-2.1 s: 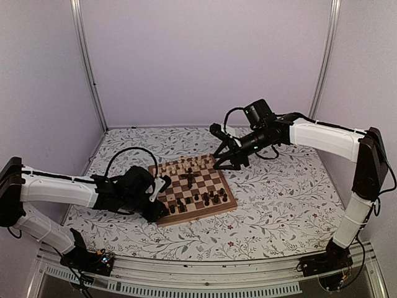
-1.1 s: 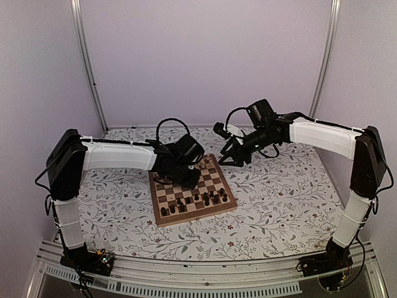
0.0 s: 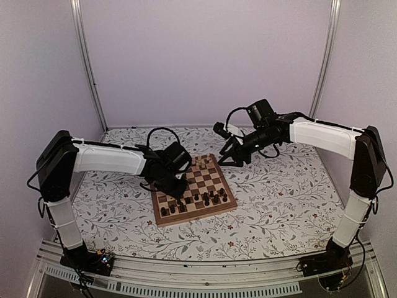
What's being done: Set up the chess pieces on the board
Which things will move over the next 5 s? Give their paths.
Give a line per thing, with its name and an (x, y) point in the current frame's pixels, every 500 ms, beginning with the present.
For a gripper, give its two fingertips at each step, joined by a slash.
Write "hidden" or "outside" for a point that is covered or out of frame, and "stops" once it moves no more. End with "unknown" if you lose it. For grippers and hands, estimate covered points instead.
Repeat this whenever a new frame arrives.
tall dark chess piece: hidden (181, 179) (188, 169) (190, 171) (186, 171) (181, 174) (174, 182) (171, 188) (170, 186) (175, 181) (183, 183)
dark pawn: hidden (185, 181) (206, 187) stops
dark bishop: hidden (184, 176) (193, 162) (194, 164) (196, 160) (198, 158) (195, 169) (195, 179) (197, 182) stops
dark pawn: hidden (182, 177) (191, 166) (192, 168) (195, 162) (197, 159) (194, 169) (194, 178) (196, 179) (196, 179) hidden
robot's left gripper: (177, 191)/(180, 193) (172, 189)/(175, 191) (182, 179)/(184, 181) (184, 180)/(186, 182) (183, 181)/(185, 183) (174, 179)/(177, 181) (171, 191)/(172, 192) (166, 193)/(168, 194) (164, 192)/(166, 193) (171, 186)/(172, 186) (178, 186)/(180, 186)
robot's right gripper: (219, 164)/(221, 154) (214, 165)/(217, 157) (199, 159)/(201, 155) (196, 160)/(197, 160) (197, 159)/(197, 159) (202, 152)/(203, 151) (196, 163)/(196, 162) (194, 175)/(195, 172) (193, 179)/(195, 175) (195, 177)/(196, 166) (188, 185)/(185, 170)

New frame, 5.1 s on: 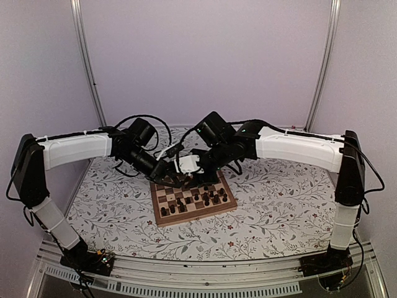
tall dark chess piece: (184, 183) hidden (196, 172) (194, 172) (194, 171) (195, 170) (194, 171) (192, 182) (192, 197) (191, 203) (192, 203)
robot's left gripper: (179, 186)/(180, 186) (180, 186)/(181, 186) (165, 161)/(169, 170) (183, 159)/(189, 169) (190, 161)/(195, 169) (193, 165)/(194, 168) (190, 160)/(192, 162) (187, 175)/(188, 177) (193, 193)/(195, 195) (192, 201)/(194, 203) (193, 200)/(194, 202)
robot's right gripper: (187, 187)/(183, 173) (188, 183)/(186, 179) (194, 178)/(194, 175) (192, 179)/(192, 177) (193, 180)/(192, 178) (194, 179)/(193, 176) (204, 169)/(201, 159) (228, 156)/(230, 146) (230, 158)/(232, 147) stops

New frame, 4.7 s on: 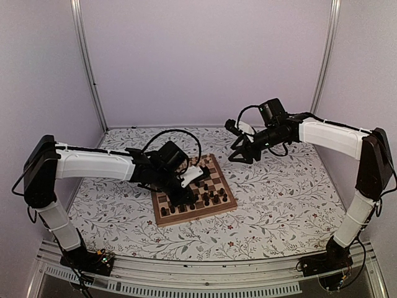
dark bishop: (197, 183) (197, 183) (197, 183) (197, 183) (197, 183) (197, 183) (197, 183) (197, 183) (197, 183) (195, 173) (194, 173)
dark pawn: hidden hidden (196, 179) (196, 179) (196, 179) (196, 179) (196, 179) (196, 179) (196, 179) (194, 169) (193, 169)
robot's left gripper: (193, 200)/(195, 202) (193, 199)/(195, 202) (194, 188)/(199, 196) (196, 164)/(203, 171) (175, 159)/(183, 165) (158, 135)/(168, 140) (157, 133)/(167, 138) (156, 133)/(166, 139) (160, 137)/(170, 142) (177, 156)/(184, 155) (184, 161)/(190, 159)
robot's right gripper: (229, 160)/(232, 149) (229, 161)/(232, 150) (229, 162)/(232, 151) (233, 162)/(236, 151) (214, 161)/(216, 151) (191, 181)/(193, 172) (194, 180)/(196, 173) (196, 180)/(197, 177) (196, 180)/(196, 178) (195, 169)/(195, 167) (194, 170)/(194, 168)

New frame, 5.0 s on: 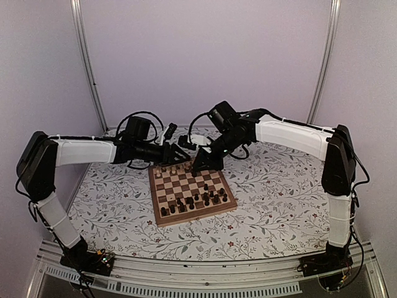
dark bishop: (194, 173) (194, 173) (194, 173) (194, 173) (217, 178) (230, 169) stops
dark pawn: (193, 169) (193, 169) (193, 169) (193, 169) (195, 165) (185, 175) (165, 197) (168, 201) stops
robot's left gripper: (184, 160)/(189, 158) (188, 165)/(191, 163) (189, 167)/(192, 165) (190, 169)/(191, 168) (192, 161)/(194, 162) (185, 171)/(187, 172) (165, 192)/(166, 193) (170, 198)/(172, 200) stops
robot's right gripper: (194, 170)/(194, 168) (194, 170)/(194, 168) (194, 171)/(194, 169) (194, 171)/(194, 169) (216, 176)/(216, 174) (231, 165)/(231, 163) stops

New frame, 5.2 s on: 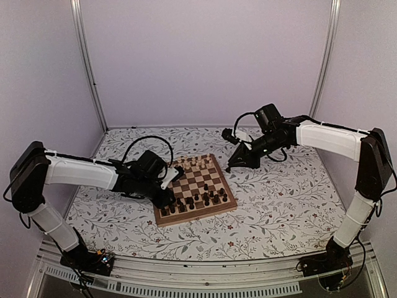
dark pawn: (206, 187) (206, 187) hidden hidden hidden hidden hidden (206, 187) (206, 187) (204, 186) (189, 183)
dark bishop: (229, 168) (212, 173) (203, 200) (199, 202) stops
robot's left gripper: (170, 197)/(175, 201) (161, 141)/(176, 152) (143, 130)/(158, 136) (144, 128)/(159, 134) (146, 130)/(161, 136) (148, 131)/(162, 137) (149, 131)/(163, 138) (150, 132)/(164, 138) (150, 132)/(164, 138) (150, 132)/(164, 138) (143, 126)/(158, 132)
robot's right gripper: (230, 164)/(230, 162) (213, 169)/(213, 167) (202, 197)/(201, 195) (198, 198)/(198, 196) (198, 200)/(198, 198) (198, 202)/(198, 196) (203, 179)/(203, 172) (206, 182)/(207, 175) (205, 186)/(207, 180) (205, 184)/(205, 182) (188, 181)/(188, 179)

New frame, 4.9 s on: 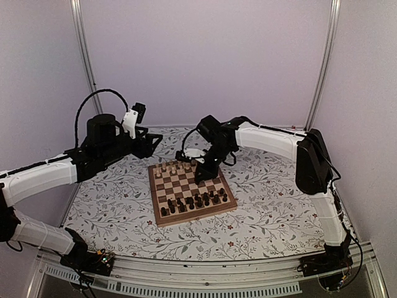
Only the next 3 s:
dark pawn: (197, 182) (168, 184) (162, 198) (161, 205) stops
robot's left gripper: (148, 130)/(162, 137) (137, 121)/(152, 126) (135, 119)/(151, 124) (135, 119)/(151, 125) (136, 119)/(151, 125) (135, 119)/(151, 125) (121, 116)/(144, 122)
robot's right gripper: (196, 181)/(196, 179) (167, 185)/(167, 181) (161, 201)/(161, 198) (160, 205)/(160, 201) (161, 205)/(161, 201) (162, 206)/(162, 196) (207, 155)/(212, 138)

